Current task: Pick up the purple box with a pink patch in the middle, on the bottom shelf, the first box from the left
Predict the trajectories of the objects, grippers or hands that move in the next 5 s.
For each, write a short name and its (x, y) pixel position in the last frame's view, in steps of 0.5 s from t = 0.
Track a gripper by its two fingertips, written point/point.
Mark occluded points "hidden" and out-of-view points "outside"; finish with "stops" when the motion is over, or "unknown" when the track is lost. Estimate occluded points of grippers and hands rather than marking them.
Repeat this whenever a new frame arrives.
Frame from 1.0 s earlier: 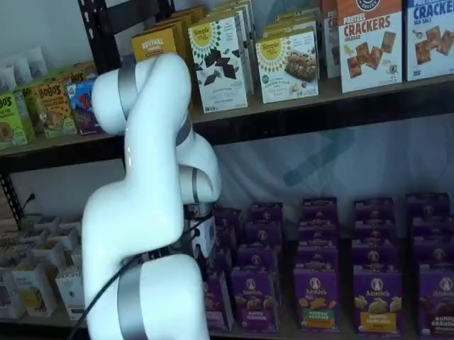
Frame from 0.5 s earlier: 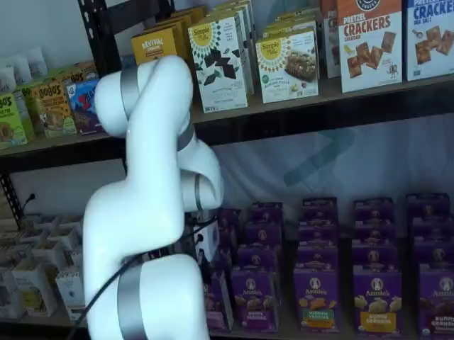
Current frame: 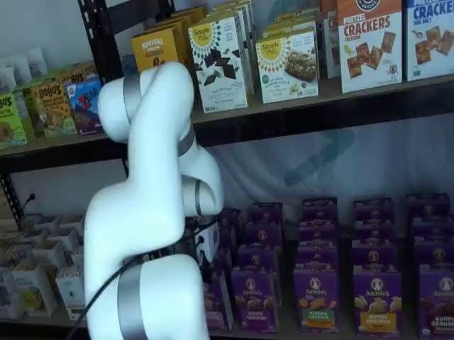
gripper: (208, 279)/(216, 257) (209, 281)/(217, 258) (208, 283)/(215, 260) (207, 286)/(214, 264) (209, 287)/(216, 265) (210, 289)/(217, 268) (209, 292)/(216, 270) (211, 290)/(216, 275) stops

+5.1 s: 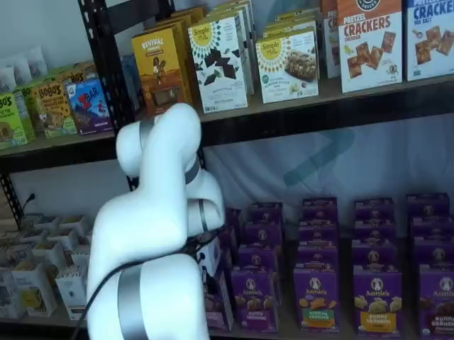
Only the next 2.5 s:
purple box with pink patch: (211, 300) (211, 300) (211, 302) (209, 304) (205, 302) (200, 292)
gripper: (213, 289)/(217, 277) (214, 288)/(217, 280) (214, 289)/(216, 280) (211, 290)/(214, 281) (207, 288)/(210, 279) (201, 276)/(205, 267)

